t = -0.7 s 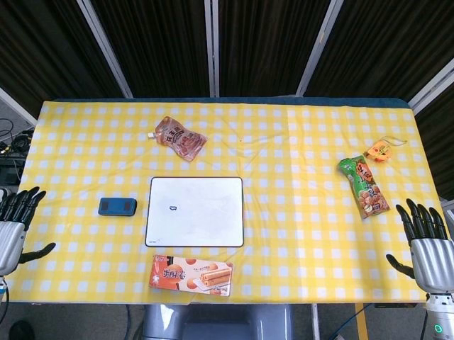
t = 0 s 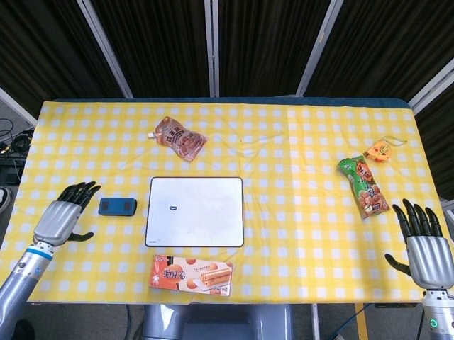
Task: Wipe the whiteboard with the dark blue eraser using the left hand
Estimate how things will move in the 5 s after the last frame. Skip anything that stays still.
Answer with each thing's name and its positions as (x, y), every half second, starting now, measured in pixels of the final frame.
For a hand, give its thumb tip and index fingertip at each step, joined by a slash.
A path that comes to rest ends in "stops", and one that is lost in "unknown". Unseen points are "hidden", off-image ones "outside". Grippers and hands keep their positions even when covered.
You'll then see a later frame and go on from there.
dark blue eraser: (117, 207) (117, 207) (117, 208) (125, 205) (153, 202) (184, 205) (185, 204) (196, 210) (184, 204) (195, 209) (182, 202)
left robot hand: (93, 234)/(101, 186) (110, 225)/(118, 190) (121, 219)/(129, 196) (132, 215)/(137, 196) (160, 212)/(164, 191) (190, 215)/(194, 195) (192, 214)/(195, 195) (204, 220)/(206, 200) (192, 213)/(195, 194) (203, 219)/(206, 200) (189, 212)/(193, 193)
right robot hand: (386, 255)/(394, 205) (388, 256)/(395, 206) (389, 256)/(396, 207) (389, 256)/(396, 207) (391, 255)/(399, 207) (396, 255)/(405, 206) stops

